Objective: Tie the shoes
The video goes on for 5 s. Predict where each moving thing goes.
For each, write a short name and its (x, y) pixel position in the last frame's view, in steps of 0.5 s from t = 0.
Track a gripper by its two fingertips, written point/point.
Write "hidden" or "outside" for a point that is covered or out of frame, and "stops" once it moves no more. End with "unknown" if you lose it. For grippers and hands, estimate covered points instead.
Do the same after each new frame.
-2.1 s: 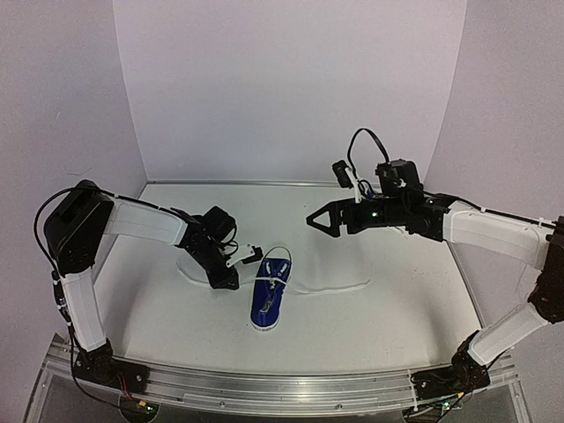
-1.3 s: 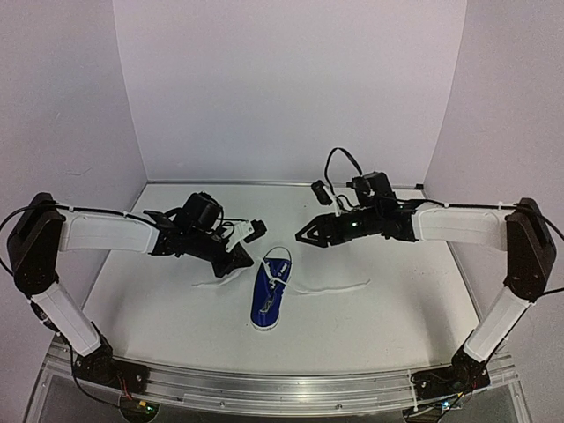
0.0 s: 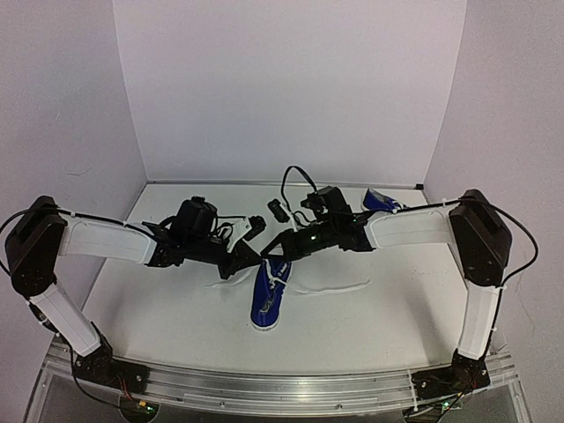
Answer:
left gripper: (261, 263)/(261, 260) (261, 271)/(264, 260) (272, 277)/(272, 267) (268, 273)/(263, 256) (270, 271)/(265, 254) (271, 269)/(267, 254) (276, 268)/(275, 263) stops
right gripper: (262, 256)/(261, 254) (264, 256)/(264, 253) (267, 252)/(267, 250) (267, 253)/(267, 250) (267, 250)/(267, 247) (267, 249)/(267, 247) (272, 251)/(272, 248) (299, 260)/(298, 256) (337, 293)/(330, 287) (323, 284)/(317, 278) (323, 279)/(320, 276)

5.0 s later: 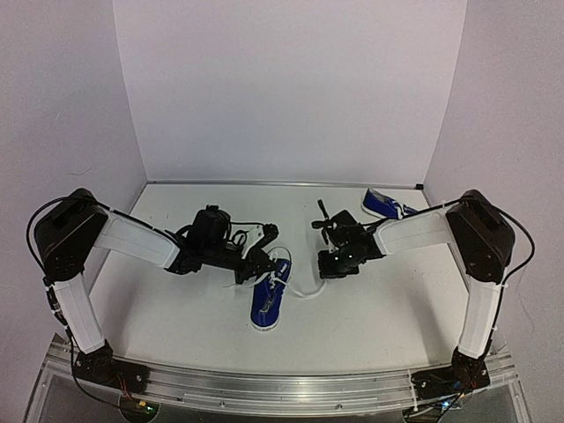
white shoelace: (284, 281) (280, 278) (274, 273) (269, 271) (268, 272) (266, 273) (262, 275) (259, 276) (260, 274) (257, 279) (256, 283)
left gripper: (279, 268)/(279, 264) (280, 270)/(279, 267) (278, 273)/(278, 270) (278, 275)/(277, 272) (278, 275)/(277, 272) (273, 273)/(273, 270) (252, 264)/(254, 260) (242, 266)/(246, 262) (241, 263)/(245, 261) (232, 276)/(237, 272) (227, 303)/(231, 295)
right gripper: (323, 278)/(320, 276) (307, 263)/(305, 261) (284, 243)/(282, 240) (269, 231)/(269, 228) (268, 250)/(266, 245) (268, 265)/(265, 259) (270, 265)/(268, 261) (271, 265)/(270, 262) stops

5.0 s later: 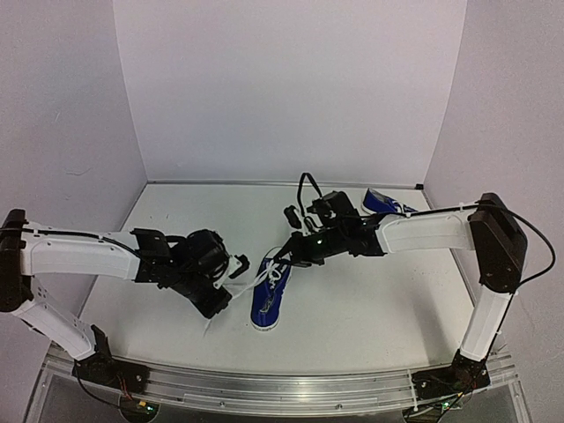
white shoelace: (256, 283) (267, 286) (275, 287) stops
left gripper: (227, 305)/(231, 297) (275, 315)/(279, 310) (315, 306)/(317, 301) (293, 291)/(285, 270) (242, 257)/(243, 253) (246, 267)/(247, 263) (253, 280)/(254, 277) stops
right gripper: (273, 262)/(273, 259) (274, 261)/(274, 258) (275, 260)/(275, 257) (271, 259)/(271, 256) (249, 271)/(248, 266) (247, 272)/(246, 268) (267, 261)/(265, 256) (271, 263)/(268, 257) (269, 272)/(267, 267) (272, 275)/(269, 271) (276, 270)/(273, 267)

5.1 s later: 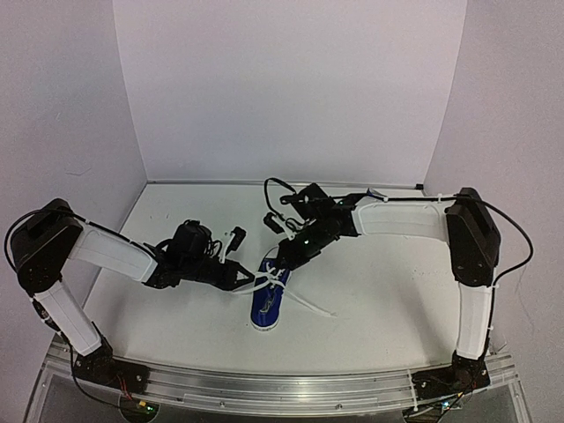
left gripper: (255, 279)/(255, 277) (252, 280)/(252, 278) (248, 270)/(242, 261) (252, 268)/(245, 256) (262, 278)/(257, 267) (271, 287)/(270, 278) (273, 283)/(270, 275) (274, 279)/(271, 273) (275, 284)/(273, 278) (275, 280)/(274, 276) (274, 275)/(274, 271)

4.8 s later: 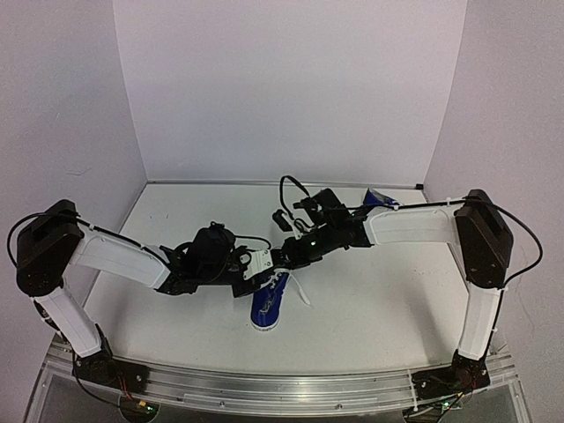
right gripper: (277, 269)/(275, 265) (277, 270)/(275, 265) (275, 270)/(274, 266) (276, 273)/(275, 268) (277, 275)/(275, 269) (280, 267)/(279, 262) (285, 256)/(285, 253) (282, 263)/(281, 259) (279, 270)/(278, 266) stops

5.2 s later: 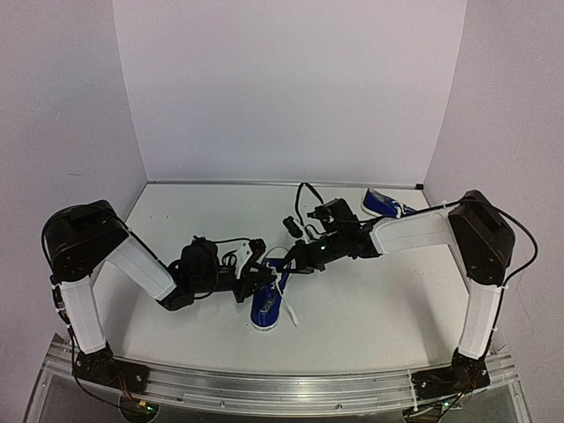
left gripper: (277, 278)/(272, 271) (258, 270)/(249, 256) (259, 278)/(256, 263) (263, 274)/(262, 266) (270, 278)/(270, 274) (280, 290)/(279, 286) (287, 291)/(287, 287) (291, 296)/(291, 293) (270, 280)/(266, 272) (257, 273)/(254, 262) (260, 279)/(263, 268)
right gripper: (277, 271)/(277, 268) (277, 271)/(277, 267) (273, 271)/(272, 268) (275, 268)/(274, 265) (275, 268)/(274, 265) (270, 271)/(269, 268) stops

